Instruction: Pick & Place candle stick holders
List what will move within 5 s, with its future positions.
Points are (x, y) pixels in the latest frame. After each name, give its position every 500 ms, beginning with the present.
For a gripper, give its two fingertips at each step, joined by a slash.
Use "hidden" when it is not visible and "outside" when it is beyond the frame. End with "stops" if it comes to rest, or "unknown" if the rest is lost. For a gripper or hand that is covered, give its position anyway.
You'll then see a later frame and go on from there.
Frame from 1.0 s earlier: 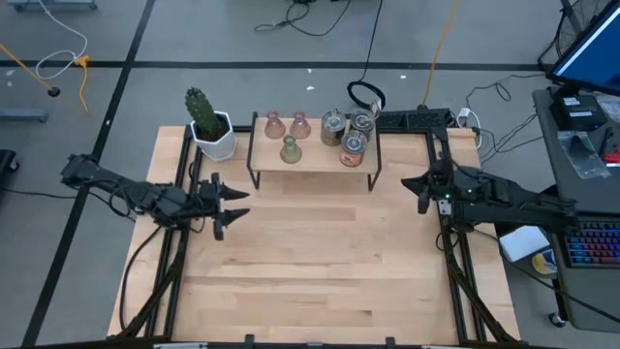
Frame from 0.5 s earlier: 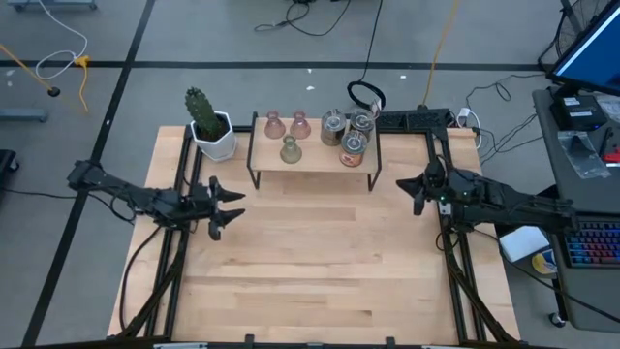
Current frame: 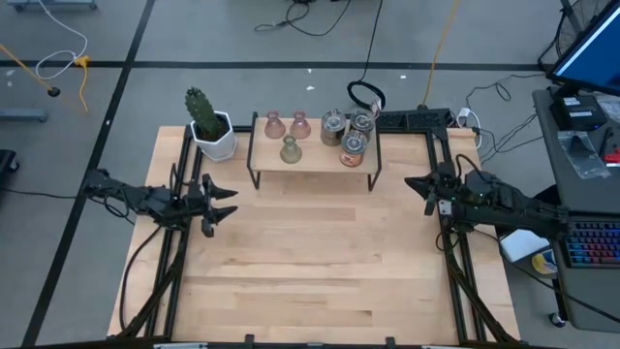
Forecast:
robot's right gripper: (405, 179)/(405, 179) (392, 188)/(392, 187) (390, 190)/(390, 190) stops

